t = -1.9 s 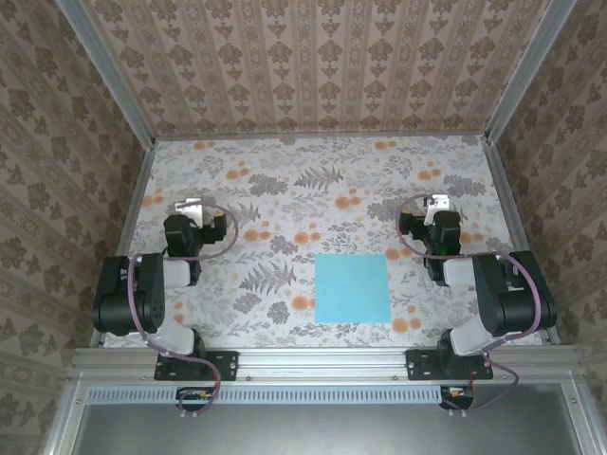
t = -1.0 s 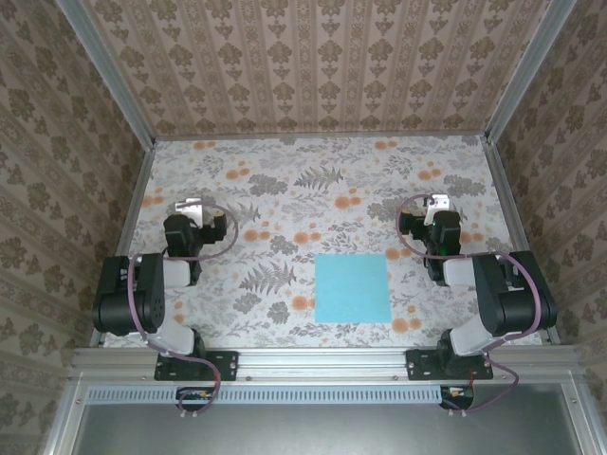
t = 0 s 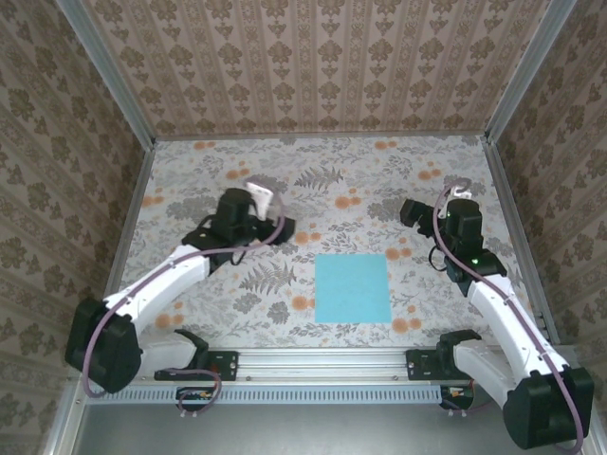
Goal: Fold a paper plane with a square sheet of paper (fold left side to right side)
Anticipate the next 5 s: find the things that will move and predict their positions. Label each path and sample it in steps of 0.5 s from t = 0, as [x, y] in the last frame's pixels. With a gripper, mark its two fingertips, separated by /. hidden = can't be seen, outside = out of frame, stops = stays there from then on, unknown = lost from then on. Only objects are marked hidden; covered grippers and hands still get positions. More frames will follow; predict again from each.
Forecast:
light blue paper sheet: [352, 288] [352, 288] [352, 288] [344, 277] [333, 257] [330, 253] [330, 252] [330, 252] [330, 250] [326, 243] [330, 227]
robot's left gripper: [266, 213]/[290, 221] [332, 270]/[341, 279] [341, 278]/[346, 284] [334, 271]/[338, 275] [319, 248]/[323, 252] [311, 237]/[321, 245] [302, 262]/[313, 263] [302, 266]/[313, 266] [304, 265]/[313, 266] [306, 263]/[315, 263] [286, 249]/[299, 247]
robot's right gripper: [410, 203]/[442, 213] [413, 226]/[446, 237] [415, 227]/[448, 239] [415, 227]/[449, 238] [415, 229]/[448, 240] [394, 236]/[427, 245] [349, 232]/[381, 234] [335, 239]/[366, 239] [329, 242]/[360, 242] [327, 249]/[348, 249] [324, 245]/[331, 245]

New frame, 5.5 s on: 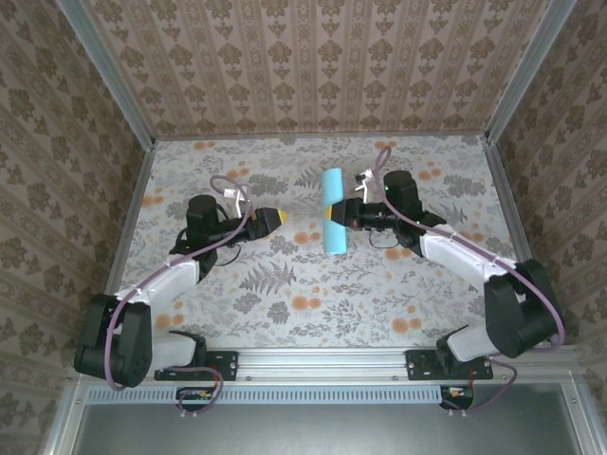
light blue paper sheet: [334, 210] [323, 194] [316, 195] [320, 206] [323, 234] [317, 248] [311, 263] [320, 261] stops
robot's left gripper: [275, 220]/[285, 216] [290, 195]/[294, 197] [300, 193]/[300, 195] [299, 203]/[299, 203] [296, 238]/[296, 238] [289, 256]/[289, 256] [286, 258]/[287, 257] [296, 251]/[306, 247] [311, 254]/[321, 250] [316, 251]/[318, 250] [315, 251]/[317, 250]
robot's right gripper: [325, 214]/[328, 215] [321, 199]/[322, 198] [323, 198]/[324, 198] [334, 208]/[342, 208] [342, 231]/[357, 233] [342, 256]/[346, 257] [339, 257]/[340, 258] [338, 257]/[339, 257] [338, 255]/[343, 256] [330, 240]/[340, 244] [327, 248]/[327, 248]

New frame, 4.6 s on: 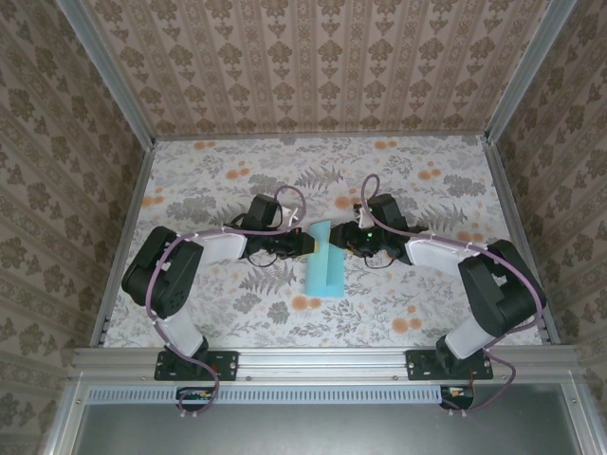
robot's left gripper: [316, 251]/[318, 250] [313, 252]/[317, 250] [299, 256]/[312, 255] [306, 259]/[321, 258] stops
robot's right gripper: [328, 240]/[337, 245] [328, 249]/[328, 250] [338, 253]/[339, 253] [339, 256]/[341, 257] [342, 253]/[350, 255] [363, 241]/[378, 245] [371, 240]/[387, 245] [372, 242]/[388, 247] [372, 243]/[388, 247] [371, 244]/[387, 248] [367, 246]/[382, 250]

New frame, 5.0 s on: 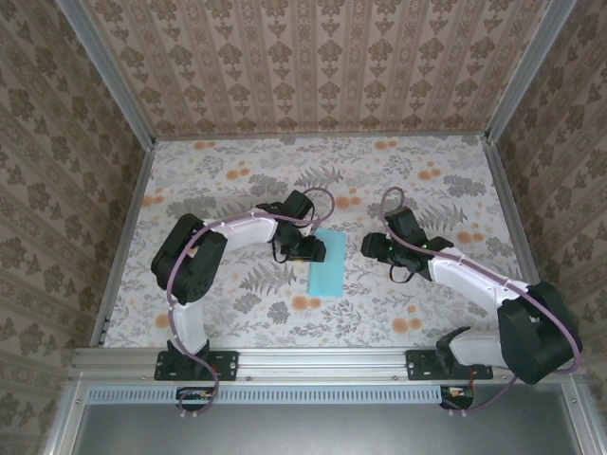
robot's left gripper: [307, 260]/[320, 261] [307, 260]/[321, 262] [307, 260]/[321, 262] [307, 260]/[321, 262] [307, 260]/[321, 262] [307, 260]/[321, 261] [307, 260]/[321, 261] [307, 260]/[321, 261] [307, 260]/[321, 261] [307, 260]/[321, 261] [299, 249]/[317, 250]
robot's right gripper: [367, 246]/[382, 250] [364, 247]/[379, 251] [363, 248]/[378, 252] [356, 253]/[368, 257] [355, 253]/[368, 257] [355, 252]/[368, 256] [353, 254]/[365, 257] [339, 254]/[343, 255] [336, 256]/[339, 257] stops

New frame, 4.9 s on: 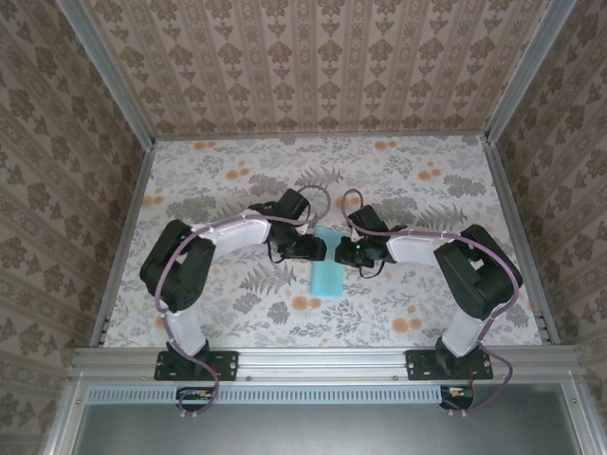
robot's left gripper: [302, 256]/[321, 258] [313, 248]/[322, 247] [326, 257]/[331, 256] [318, 264]/[323, 264] [310, 266]/[314, 266] [306, 261]/[311, 261] [319, 265]/[324, 265] stops
robot's right gripper: [337, 259]/[340, 260] [337, 259]/[340, 260] [338, 259]/[340, 260] [338, 260]/[341, 261] [338, 261]/[341, 261] [338, 261]/[341, 261] [338, 261]/[340, 261] [338, 260]/[340, 260] [328, 246]/[330, 246] stops

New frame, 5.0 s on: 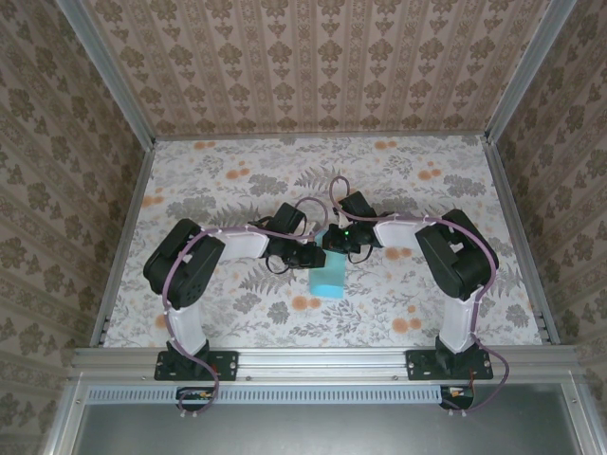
robot's left gripper: [319, 266]/[324, 266] [315, 273]/[320, 273] [310, 284]/[315, 284] [310, 289]/[315, 289] [307, 295]/[312, 295] [310, 279]/[316, 279] [317, 274]/[323, 274] stops
robot's right gripper: [325, 246]/[326, 247] [325, 246]/[326, 247] [325, 246]/[326, 247] [325, 246]/[326, 247] [325, 246]/[326, 247] [325, 246]/[326, 247] [325, 246]/[326, 247] [324, 246]/[327, 246] [342, 239]/[347, 240] [339, 274]/[341, 274] [336, 282]/[337, 282]

